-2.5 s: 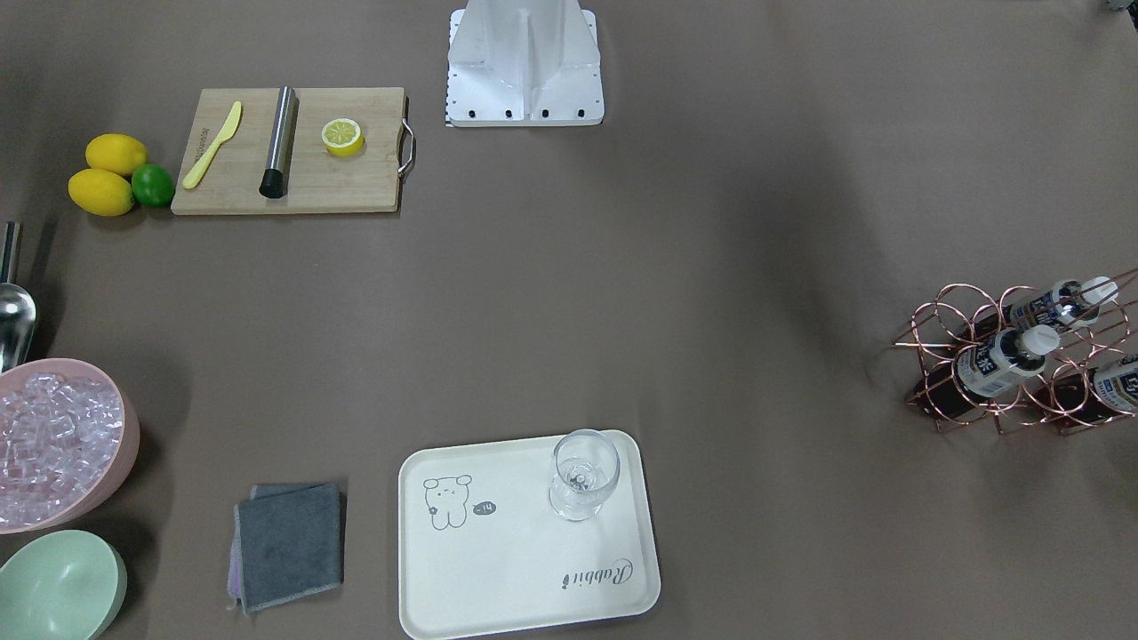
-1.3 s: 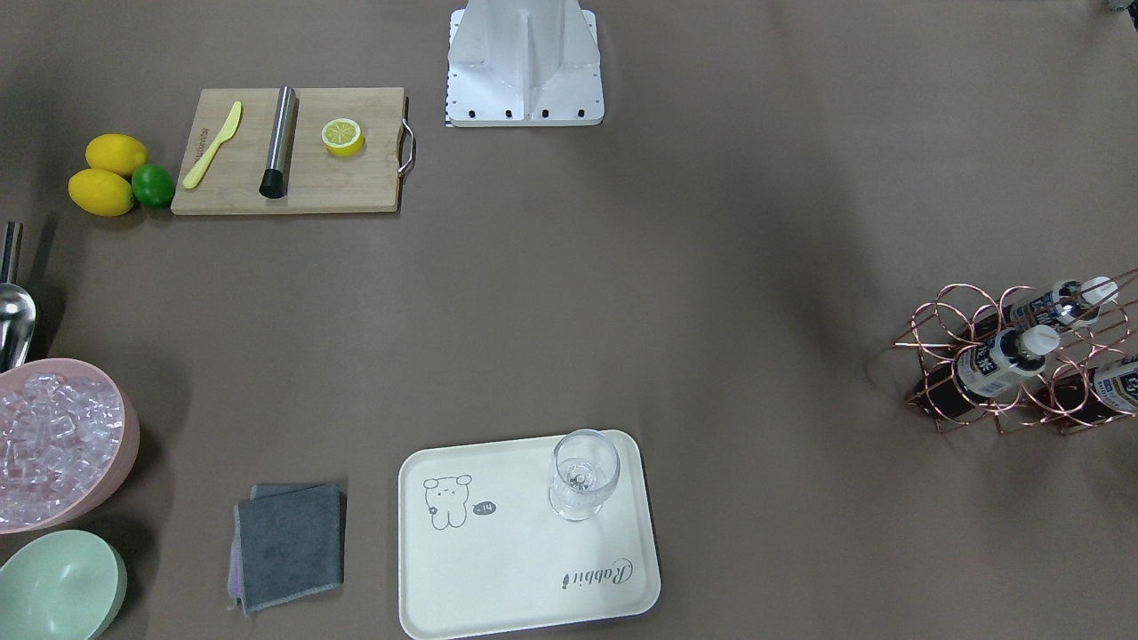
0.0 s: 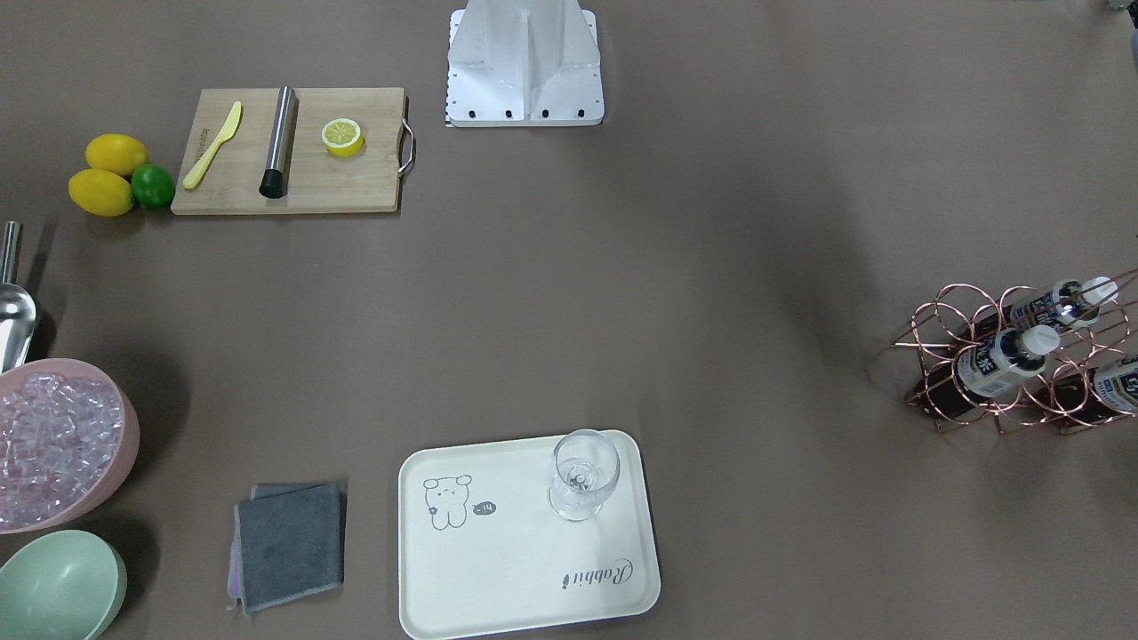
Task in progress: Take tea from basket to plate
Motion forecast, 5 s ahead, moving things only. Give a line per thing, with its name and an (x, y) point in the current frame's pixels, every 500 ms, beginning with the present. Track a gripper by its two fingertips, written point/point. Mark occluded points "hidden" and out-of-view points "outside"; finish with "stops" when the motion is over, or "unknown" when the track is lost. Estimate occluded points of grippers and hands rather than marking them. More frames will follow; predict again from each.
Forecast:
copper wire basket: (1028, 356) (1022, 345) (1017, 334) (1010, 329) (1001, 335) (992, 341) (953, 337) (897, 327) (841, 317) (768, 296) (695, 275)
tea bottle with white cap: (985, 370) (984, 361) (984, 353) (979, 348) (965, 353) (951, 357) (908, 357) (850, 354) (791, 350) (718, 330) (645, 309)
tea bottle with white cap: (1042, 313) (1040, 303) (1038, 293) (1033, 288) (1023, 293) (1012, 299) (970, 294) (912, 285) (854, 276) (780, 256) (708, 236)
tea bottle with white cap: (1106, 389) (1103, 377) (1101, 365) (1097, 360) (1090, 369) (1083, 377) (1044, 372) (987, 360) (930, 347) (857, 324) (786, 299)
robot's left gripper: outside outside outside outside outside outside (1112, 286)/(1104, 269) (1041, 285)/(1033, 268) (938, 271)/(931, 256) (837, 254)/(831, 239) (756, 224)/(750, 209)
robot's right gripper: outside (36, 281)/outside (80, 319)/(0, 353) (92, 322)/(12, 361) (95, 322)/(15, 360) (95, 322)/(16, 360) (95, 322)/(15, 361) (96, 321)/(16, 361) (99, 322)/(18, 362) (102, 324)/(20, 367) (115, 341)/(35, 389)

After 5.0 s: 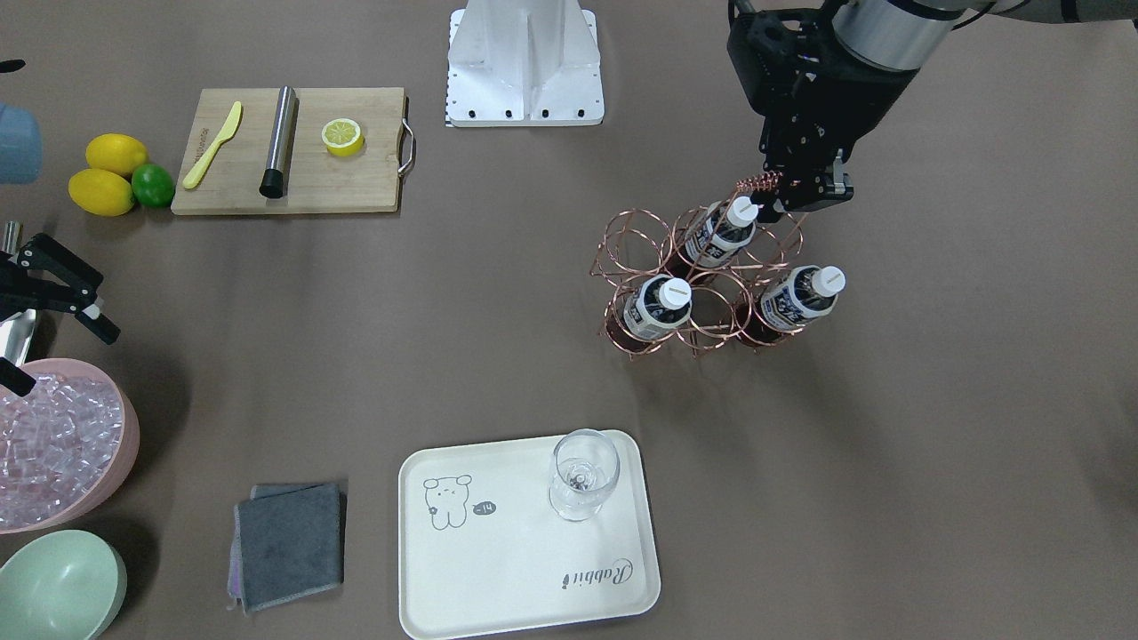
copper wire basket: (701, 277) (644, 249) (588, 221) (562, 219) (541, 222) (533, 223) (540, 221) (548, 219) stops
tea bottle with white cap: (651, 311) (592, 285) (533, 258) (505, 252) (483, 250) (475, 249) (482, 251) stops
tea bottle with white cap: (713, 238) (654, 211) (595, 183) (569, 181) (548, 184) (539, 184) (545, 183) stops
tea bottle with white cap: (791, 302) (732, 271) (673, 241) (645, 238) (622, 241) (613, 240) (619, 237) (625, 234) stops
robot's left gripper: (763, 226)/(757, 211) (675, 197)/(670, 183) (602, 167)/(598, 153) (538, 145)/(535, 132) (532, 144)/(530, 132) (538, 149)/(535, 137) stops
robot's right gripper: (113, 340)/(33, 388) (142, 334)/(63, 390) (153, 327)/(75, 391) (190, 315)/(118, 383) (256, 298)/(194, 367) (349, 279)/(293, 345) (395, 248)/(334, 315) (450, 226)/(392, 291) (491, 216)/(436, 274) (506, 206)/(453, 262) (512, 204)/(460, 259)

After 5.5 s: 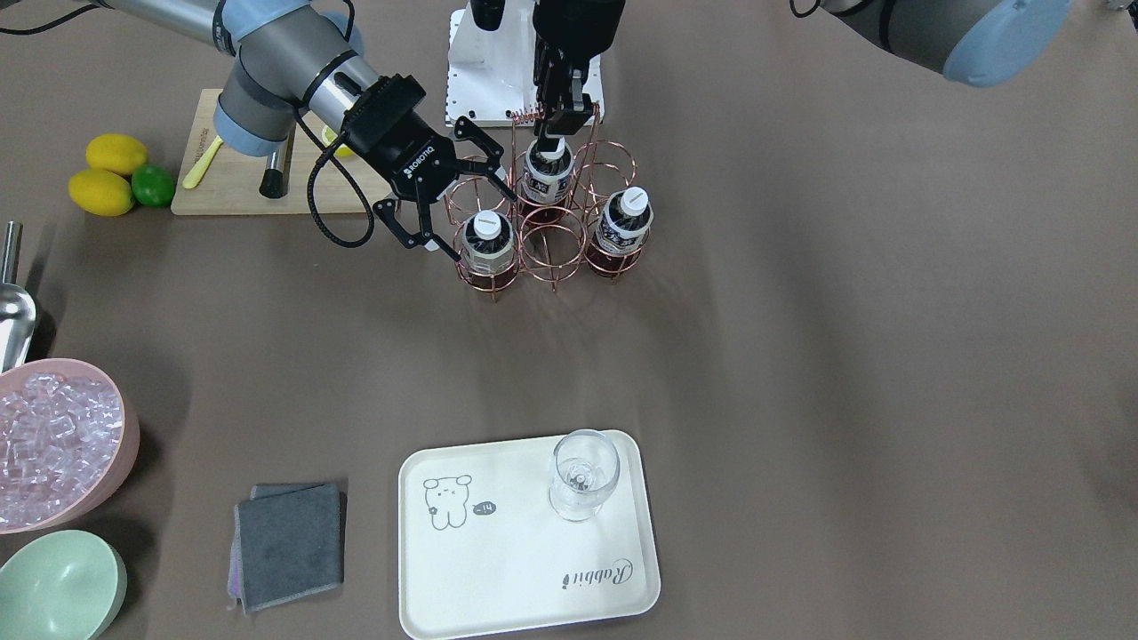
copper wire basket: (548, 212) (548, 212) (548, 212) (548, 212) (548, 212) (548, 211) (549, 209) (548, 209) (545, 213) (554, 222) (621, 250)
tea bottle with white cap: (487, 245) (485, 247) (484, 247) (483, 235) (482, 223) (480, 211) (475, 199) (463, 192) (434, 197) (409, 219) (400, 328)
tea bottle with white cap: (548, 176) (548, 176) (548, 176) (549, 176) (551, 176) (552, 176) (555, 175) (555, 175) (551, 179) (560, 186) (631, 212)
tea bottle with white cap: (621, 228) (621, 228) (621, 228) (621, 228) (622, 229) (622, 230) (622, 231) (622, 231) (622, 230) (635, 235) (709, 271)
robot's left gripper: (544, 156)/(541, 144) (545, 156)/(542, 144) (545, 157)/(542, 144) (546, 157)/(543, 144) (547, 157)/(544, 144) (549, 158)/(546, 146) (551, 160)/(548, 148) (553, 160)/(550, 148) (554, 161)/(551, 149) (565, 167)/(562, 154) (621, 188)/(617, 176)
robot's right gripper: (514, 205)/(462, 259) (511, 218)/(475, 256) (502, 232)/(484, 251) (504, 222)/(486, 241) (501, 199)/(481, 219) (493, 178)/(474, 199) (479, 157)/(460, 180) (467, 138)/(448, 161) (436, 139)/(414, 163) (397, 150)/(371, 176) (357, 254)/(327, 280)

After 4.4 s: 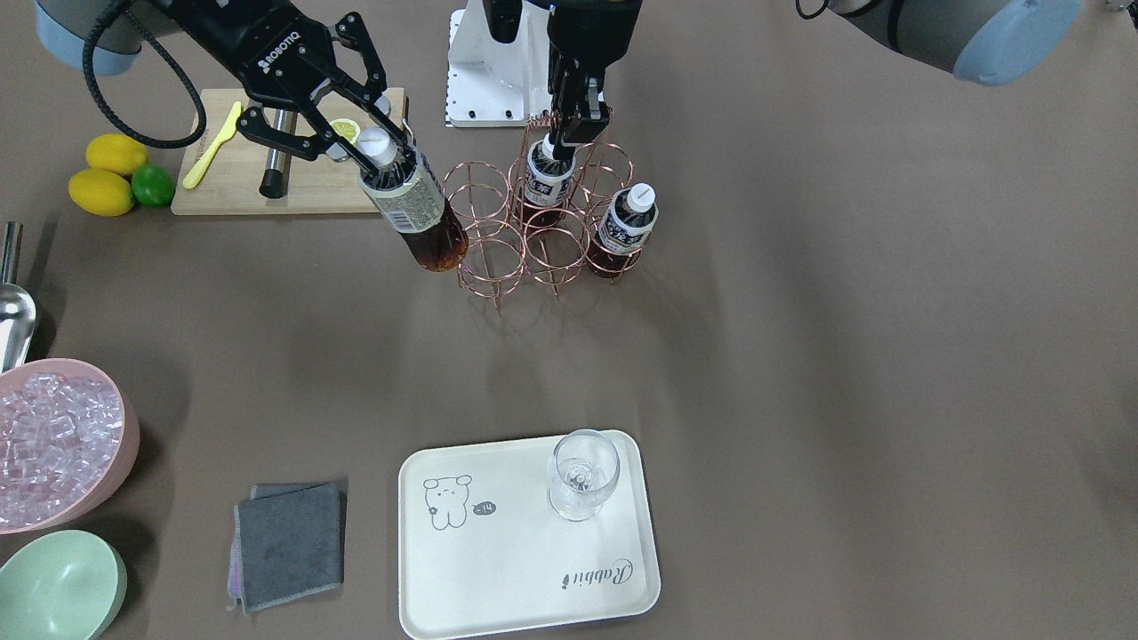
copper wire basket: (542, 217) (610, 246) (677, 274) (777, 290) (901, 295) (984, 305) (1017, 318) (1049, 331) (1056, 343) (1049, 350) (1041, 358)
tea bottle with white cap: (411, 201) (402, 310) (393, 419) (408, 473) (438, 488) (456, 497) stops
tea bottle with white cap: (548, 181) (619, 208) (691, 234) (793, 247) (917, 251) (1000, 260) (1033, 276) (1065, 292) (1074, 304) (1068, 312) (1062, 320)
tea bottle with white cap: (622, 229) (697, 265) (771, 300) (875, 316) (1000, 317) (1079, 326) (1102, 345) (1124, 363) (1127, 376) (1124, 383) (1120, 389)
robot's left gripper: (561, 164)/(557, 152) (609, 184)/(605, 172) (722, 218)/(715, 204) (912, 252)/(902, 236) (1099, 252)/(1085, 237) outside outside outside outside outside outside
robot's right gripper: (405, 145)/(380, 171) (361, 232)/(332, 258) (367, 381)/(334, 407) (421, 451)/(389, 476) (459, 471)/(429, 494) (464, 481)/(436, 502) (469, 481)/(438, 503) (487, 454)/(412, 510) (490, 426)/(410, 487) (366, 341)/(269, 394) (141, 278)/(35, 300)

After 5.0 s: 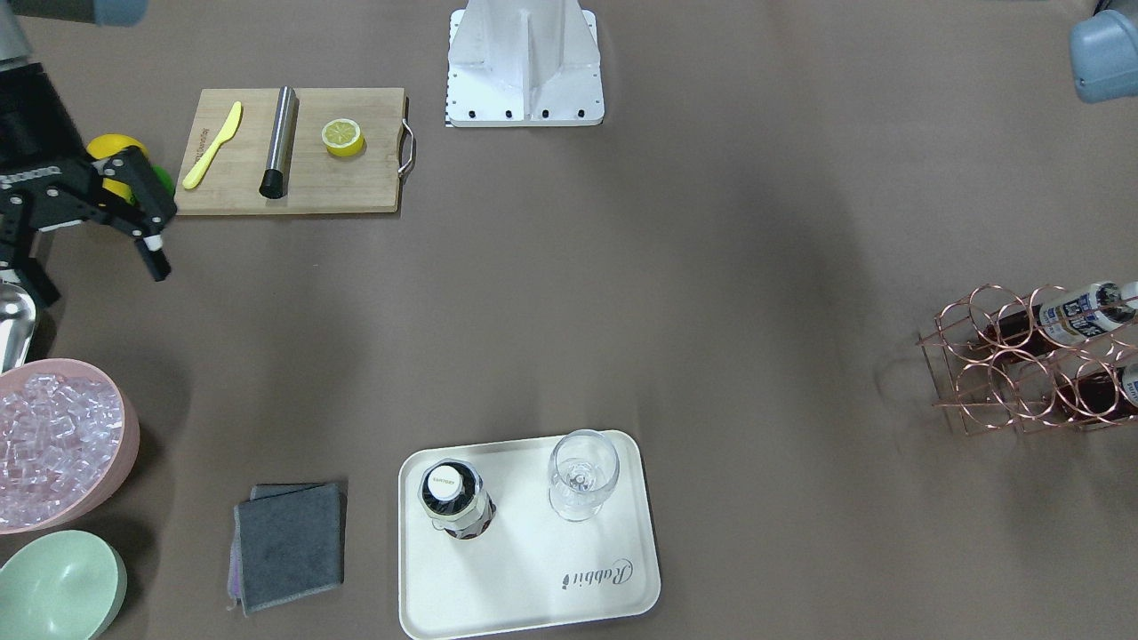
copper wire basket: (1042, 357) (1035, 361) (1029, 366) (1023, 367) (1017, 368) stops
tea bottle with white cap: (1063, 320) (1053, 322) (1042, 323) (1032, 321) (1022, 318) (1013, 315) stops
tea bottle with white cap: (1120, 389) (1114, 386) (1109, 383) (1103, 377) (1098, 371) stops
robot's right gripper: (163, 278)/(58, 303) outside outside outside outside outside outside stops

